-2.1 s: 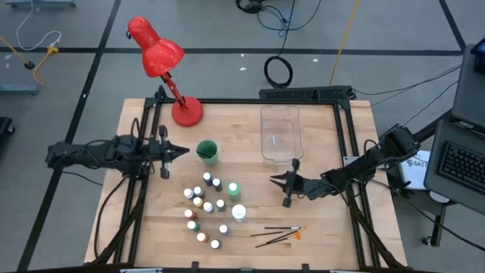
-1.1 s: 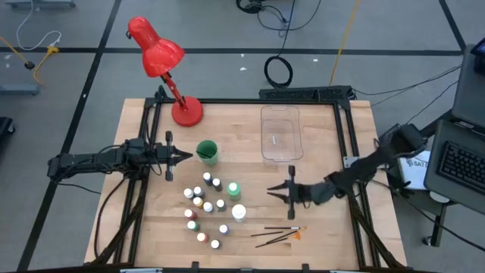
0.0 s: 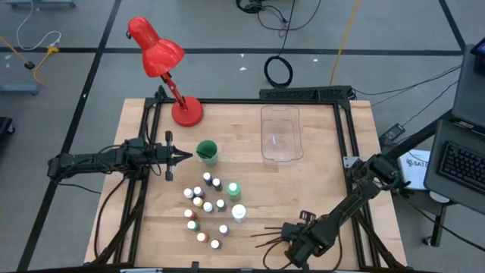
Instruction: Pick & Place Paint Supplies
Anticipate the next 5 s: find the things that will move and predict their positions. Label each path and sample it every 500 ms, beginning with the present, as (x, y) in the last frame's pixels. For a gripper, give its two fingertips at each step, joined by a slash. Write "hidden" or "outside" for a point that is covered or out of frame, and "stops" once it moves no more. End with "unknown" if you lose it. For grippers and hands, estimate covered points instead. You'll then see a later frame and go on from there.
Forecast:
fan paintbrush with orange bristles: (278, 240) (278, 240) (278, 241) (285, 251) (278, 228) (269, 208) (259, 199) (251, 196) (243, 193) (242, 190) (240, 187)
robot's left gripper: (193, 155)/(193, 155) (193, 155)/(193, 155) (193, 155)/(193, 156) (193, 155)/(193, 156) (193, 155)/(193, 156) (193, 154)/(193, 155) (193, 155)/(193, 156) (189, 159)/(189, 160) (211, 161)/(211, 170) (222, 177)/(225, 181) (216, 196)/(221, 192)
robot's right gripper: (296, 240)/(298, 234) (299, 238)/(301, 232) (299, 236)/(300, 232) (302, 234)/(302, 234) (297, 223)/(297, 223) (286, 199)/(286, 199) (272, 169)/(272, 169) (256, 169)/(256, 169) (255, 165)/(255, 165) stops

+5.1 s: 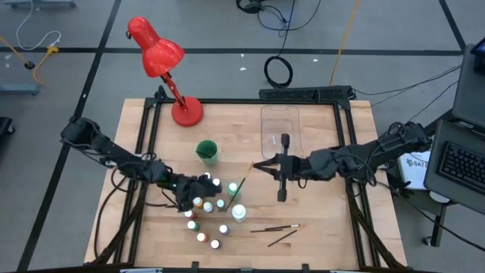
fan paintbrush with orange bristles: (239, 187) (237, 184) (237, 184) (237, 184) (237, 182) (235, 179) (216, 172) (202, 155) (203, 154) (208, 149) (208, 147)
robot's left gripper: (214, 196)/(220, 192) (228, 208)/(233, 204) (230, 208)/(237, 203) (232, 205)/(237, 202) (238, 200)/(239, 199) (241, 193)/(241, 193) (215, 177)/(215, 177) (202, 159)/(202, 159) (204, 152)/(204, 152) (209, 144)/(209, 144) (208, 142)/(208, 142)
robot's right gripper: (254, 164)/(254, 164) (252, 159)/(252, 159) (252, 161)/(252, 161) (252, 161)/(252, 161) (253, 161)/(253, 161) (253, 162)/(253, 162) (259, 174)/(259, 168) (264, 193)/(263, 188) (271, 193)/(271, 189) stops

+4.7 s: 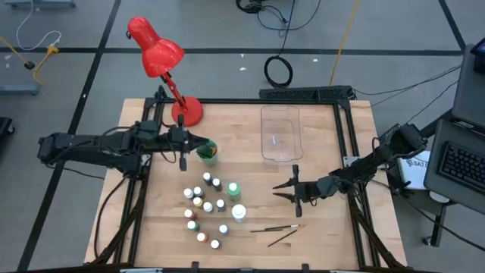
fan paintbrush with orange bristles: (210, 146) (207, 148) (207, 148) (207, 149) (208, 149) hidden (202, 153) stops
robot's left gripper: (209, 140)/(209, 140) (208, 142)/(208, 142) (207, 139)/(207, 139) (213, 142)/(213, 142) (216, 144)/(216, 144) (218, 142)/(219, 148) (190, 136)/(190, 144) (193, 142)/(193, 142) (193, 150)/(193, 151) stops
robot's right gripper: (272, 193)/(272, 188) (272, 193)/(272, 189) (271, 193)/(271, 189) (271, 193)/(271, 189) (271, 193)/(271, 189) (271, 193)/(271, 189) (271, 193)/(271, 189) (271, 193)/(271, 189) (271, 190)/(271, 186) (266, 199)/(266, 194) (299, 224)/(300, 220)

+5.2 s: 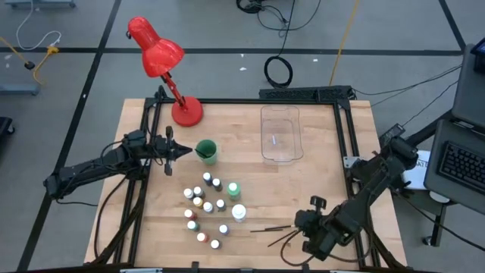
black paintbrush with gold ferrule: (286, 236) (286, 236) (286, 236) (284, 234) (277, 229) (270, 225) (250, 213) (232, 202) (228, 202) (229, 201) (227, 197)
black paintbrush with silver ferrule: (282, 227) (282, 227) (282, 227) (281, 223) (279, 215) (277, 207) (276, 202) hidden hidden hidden hidden
thin dark paintbrush: (271, 231) (271, 231) (271, 231) (270, 229) (269, 224) stops
robot's left gripper: (193, 150)/(193, 150) (193, 149)/(193, 151) (193, 150)/(193, 151) (193, 150)/(193, 151) (193, 150)/(193, 151) (193, 150)/(193, 151) (190, 164)/(190, 165) (187, 174)/(187, 175) (207, 190)/(204, 196) (223, 202)/(212, 217) (219, 214)/(209, 225)
robot's right gripper: (301, 224)/(301, 220) (304, 228)/(305, 223) (303, 231)/(304, 221) (304, 228)/(304, 223) (307, 233)/(307, 233) (296, 235)/(296, 234) (258, 213)/(258, 213) (236, 198)/(236, 198) (235, 196)/(235, 196) (235, 192)/(235, 192) (235, 191)/(235, 191)

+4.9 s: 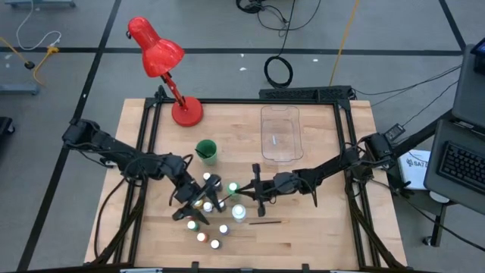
black paintbrush with gold ferrule: (227, 197) (227, 198) (226, 200) (219, 196) (209, 188) (203, 166) (204, 145) stops
large white paint bottle: (239, 213) (239, 213) (239, 213) (239, 213) (239, 214) (241, 220) (242, 225) stops
robot's left gripper: (220, 214)/(209, 225) (219, 217)/(212, 223) (221, 214)/(215, 220) (223, 212)/(222, 213) (218, 204)/(218, 204) (202, 157)/(202, 157) (205, 141)/(205, 142) (201, 136)/(201, 136) (199, 134)/(199, 134) (203, 134)/(203, 134) (203, 133)/(205, 137)
robot's right gripper: (235, 191)/(235, 191) (235, 190)/(235, 190) (234, 190)/(234, 190) (234, 190)/(234, 190) (236, 197)/(236, 197) (243, 215)/(243, 214) (240, 208)/(240, 207) (238, 195)/(238, 194) (250, 194)/(250, 193) (268, 180)/(268, 179) (268, 167)/(268, 166)

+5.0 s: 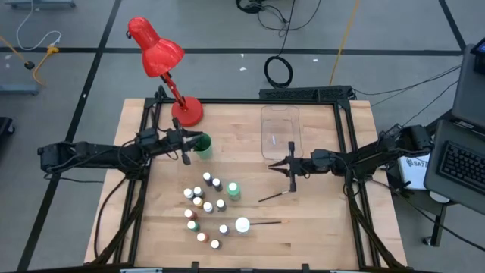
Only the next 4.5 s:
thin dark paintbrush: (269, 222) (269, 222) (269, 222) (269, 222) (269, 222) (269, 222) (269, 222) (270, 219) (268, 201) (264, 175)
robot's left gripper: (203, 133)/(205, 137) (200, 134)/(200, 141) (195, 148)/(195, 148) (194, 146)/(194, 147) (194, 146)/(194, 147) (194, 147)/(194, 148) (194, 147)/(194, 148) (194, 147)/(194, 148) (195, 147)/(195, 148) (196, 153)/(196, 154)
robot's right gripper: (268, 167)/(268, 166) (269, 168)/(269, 167) (278, 170)/(278, 169) (290, 215)/(290, 213) (290, 222)/(291, 214) (287, 225)/(286, 218) (287, 222)/(286, 218) (291, 218)/(291, 218) (282, 200)/(282, 200) (264, 176)/(264, 176)

